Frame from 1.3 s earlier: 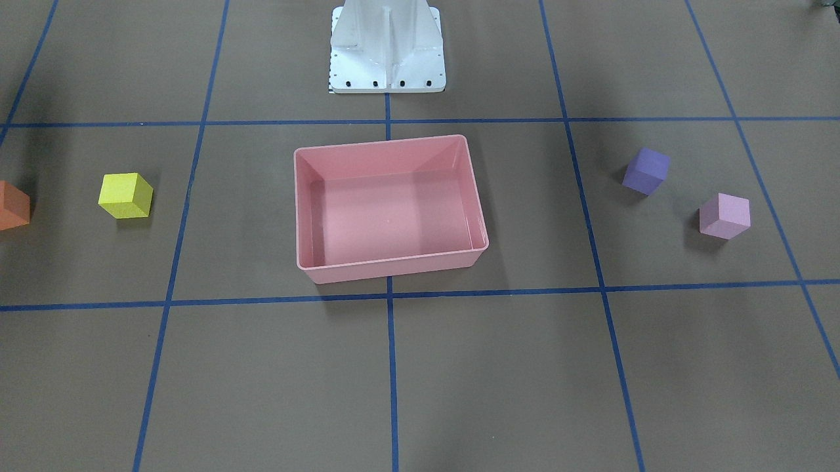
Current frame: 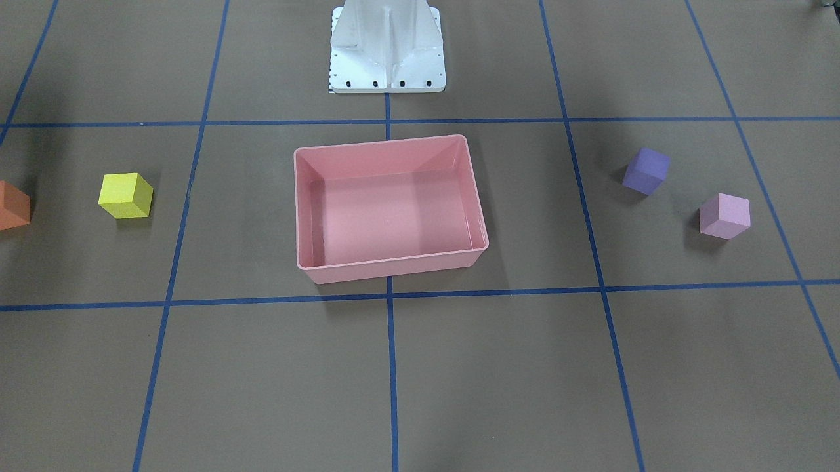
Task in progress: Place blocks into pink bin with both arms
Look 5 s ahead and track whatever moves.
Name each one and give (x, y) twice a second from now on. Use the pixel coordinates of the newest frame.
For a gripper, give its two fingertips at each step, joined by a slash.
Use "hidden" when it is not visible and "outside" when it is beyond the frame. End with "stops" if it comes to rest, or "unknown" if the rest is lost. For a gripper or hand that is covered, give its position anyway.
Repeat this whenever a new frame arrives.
light pink block: (724, 215) (724, 215) (724, 215) (724, 215) (724, 215) (682, 215) (620, 215) (491, 195) (425, 193) (390, 200) (365, 206)
robot's left gripper: outside outside/(793, 177) (786, 217)/(743, 204) (756, 223)/(714, 211) (747, 224)/(708, 214) (722, 226)/(695, 217) (642, 221)/(615, 215) (493, 195)/(465, 191) (441, 176)/(401, 173) (550, 161)/(498, 152) (688, 176)/(632, 160)
robot's right gripper: outside outside outside outside outside outside outside outside (53, 208)/outside (92, 208)/(38, 213) (132, 201)/(83, 202)

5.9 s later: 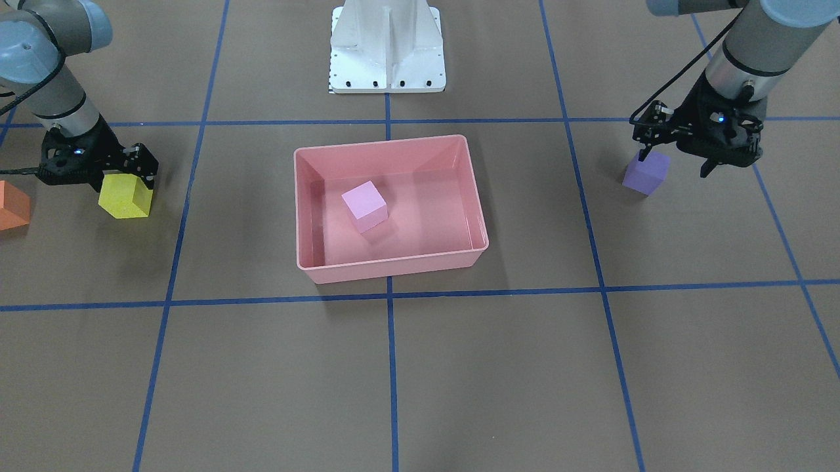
yellow block: (126, 195) (179, 196) (232, 197) (300, 195) (401, 185) (408, 189) (411, 193) stops
robot's left gripper: (698, 175)/(642, 159) (698, 175)/(641, 160) (696, 176)/(639, 161) (694, 178)/(638, 163) (692, 181)/(636, 166) (689, 189)/(634, 176) (690, 187)/(636, 175) (702, 180)/(653, 166) (682, 175)/(636, 159) (681, 179)/(638, 163) (666, 176)/(625, 161)
robot's right gripper: (151, 191)/(107, 194) (173, 193)/(142, 197) (246, 199)/(212, 202) (337, 193)/(303, 192) (421, 185)/(389, 181) (438, 182)/(399, 174) (423, 180)/(369, 171) (324, 201)/(264, 199) (206, 199)/(141, 205) (171, 195)/(105, 202) (169, 195)/(103, 202)

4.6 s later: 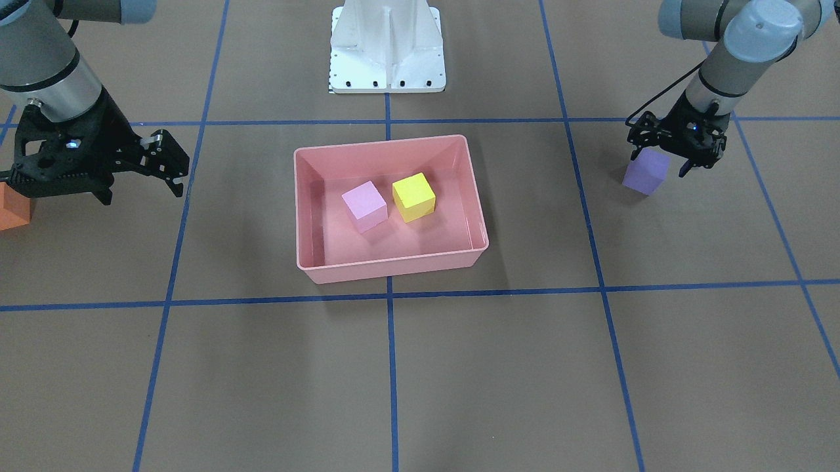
purple block: (646, 170) (645, 171) (644, 171) (630, 167) (584, 159) (530, 175) (477, 190) (451, 206) (432, 223) (415, 239) (415, 239)
robot's left gripper: (680, 179)/(637, 163) (665, 176)/(624, 161) (661, 181)/(622, 167) (641, 172)/(615, 161) (592, 165)/(564, 154) (513, 168)/(480, 162) (483, 193)/(447, 194) (493, 190)/(442, 191) (585, 185)/(534, 177) (704, 194)/(650, 176) (743, 193)/(688, 173)
robot's right gripper: (170, 195)/(104, 202) (169, 195)/(103, 202) (170, 195)/(104, 202) (165, 197)/(99, 204) (108, 198)/(40, 210) (30, 188)/outside outside outside outside outside outside

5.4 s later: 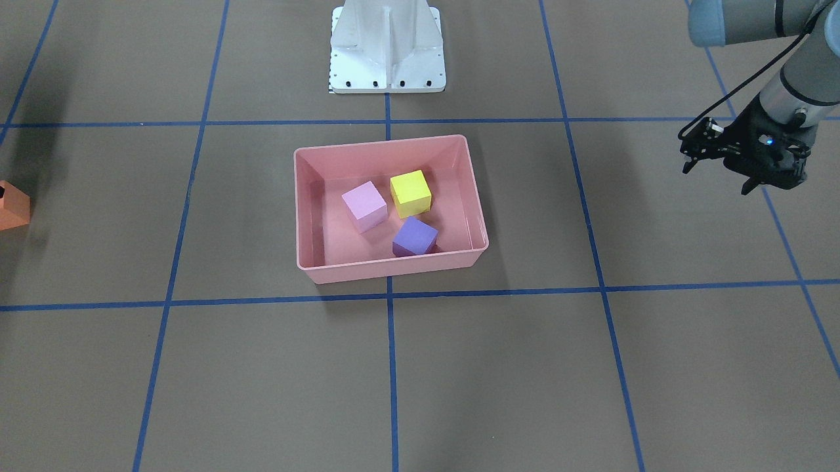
orange block: (7, 206) (7, 207) (8, 208) (26, 214) (68, 220) (177, 225) (287, 231) (338, 236) (338, 242) (337, 248) (337, 249)
robot's left gripper: (741, 192)/(686, 172) (740, 192)/(686, 171) (739, 192)/(685, 172) (738, 192)/(684, 171) (734, 189)/(679, 172) (733, 186)/(678, 175) (733, 185)/(678, 175) (733, 186)/(679, 176) (757, 174)/(703, 168) (829, 150)/(775, 146) outside
robot's right gripper: outside (12, 202)/outside (18, 205)/outside (39, 210)/(4, 218) (98, 224)/(61, 231) (225, 220)/(190, 223) (325, 203)/(289, 203) (340, 200)/(288, 200) (275, 227)/(218, 230) (125, 257)/(59, 268) outside

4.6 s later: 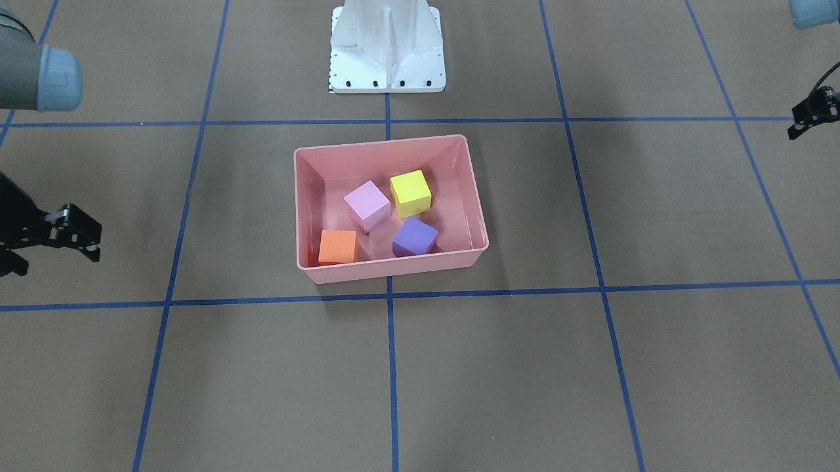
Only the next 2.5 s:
robot's left gripper: outside/(790, 139) outside outside stops
robot's right gripper: (100, 260)/(33, 272) outside outside outside outside outside

